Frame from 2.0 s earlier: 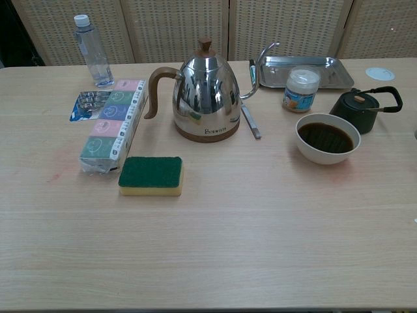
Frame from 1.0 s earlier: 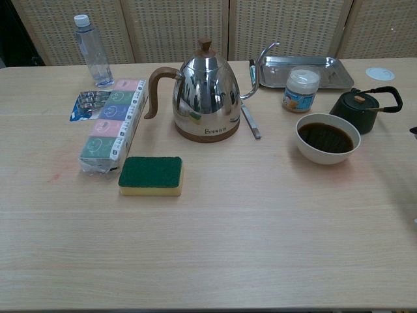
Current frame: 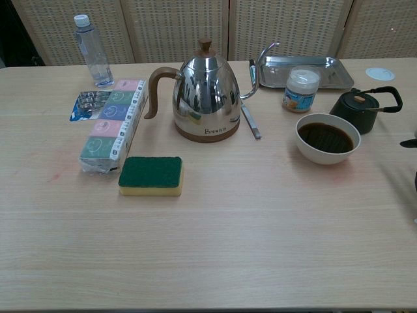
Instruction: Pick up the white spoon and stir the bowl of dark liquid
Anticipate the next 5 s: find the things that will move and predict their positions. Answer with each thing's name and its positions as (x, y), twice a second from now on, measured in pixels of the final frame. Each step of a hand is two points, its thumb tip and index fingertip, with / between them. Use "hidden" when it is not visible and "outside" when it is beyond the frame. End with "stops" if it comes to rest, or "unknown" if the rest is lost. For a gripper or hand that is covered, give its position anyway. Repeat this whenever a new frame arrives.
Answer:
white plastic spoon: (416, 220) (416, 220) (416, 220) (416, 220) (416, 220) (416, 220) (414, 194) (415, 125) (370, 99) (320, 114) (301, 125)
black and silver robot hand: outside outside outside outside outside outside outside outside (360, 91)/(356, 80) (303, 96)/(301, 88) (286, 117)/(284, 109)

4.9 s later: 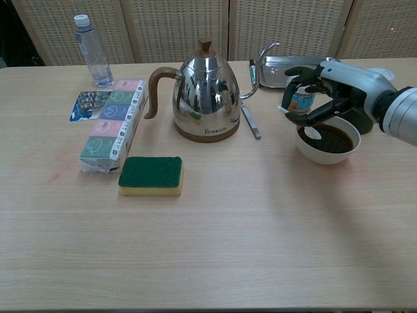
white plastic spoon: (301, 125) (301, 129) (308, 127) (319, 122) (312, 123) (312, 123) (321, 132) (304, 124) (313, 128) (311, 130) (315, 122)
black and silver robot hand: (286, 115)/(284, 108) (287, 121)/(285, 114) (295, 118)/(293, 112) (305, 110)/(304, 105) (299, 111)/(297, 105) (298, 111)/(297, 105) (307, 121)/(304, 115) (292, 111)/(290, 107) (302, 114)/(301, 109) (301, 118)/(299, 112) (305, 108)/(303, 103)

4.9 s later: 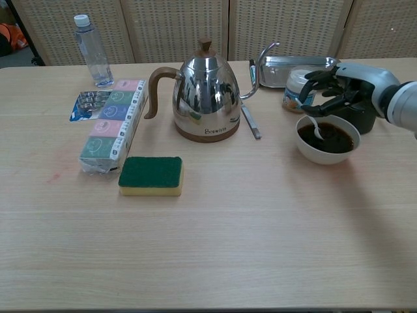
white plastic spoon: (311, 120) (328, 129) (311, 122) (329, 123) (313, 126) (322, 125) (324, 128) (325, 127) (335, 125) (336, 133) (332, 140)
white bowl of dark liquid: (328, 138) (328, 138) (328, 138) (328, 138) (328, 138) (328, 138) (328, 138) (331, 138) (336, 139) (339, 139) (339, 139)
black and silver robot hand: (302, 107)/(300, 101) (317, 114)/(315, 109) (301, 110)/(300, 104) (317, 107)/(315, 101) (301, 113)/(300, 107) (312, 111)/(311, 105) (314, 114)/(312, 109) (317, 113)/(315, 107) (328, 111)/(325, 103) (335, 116)/(329, 85) (341, 117)/(334, 54)

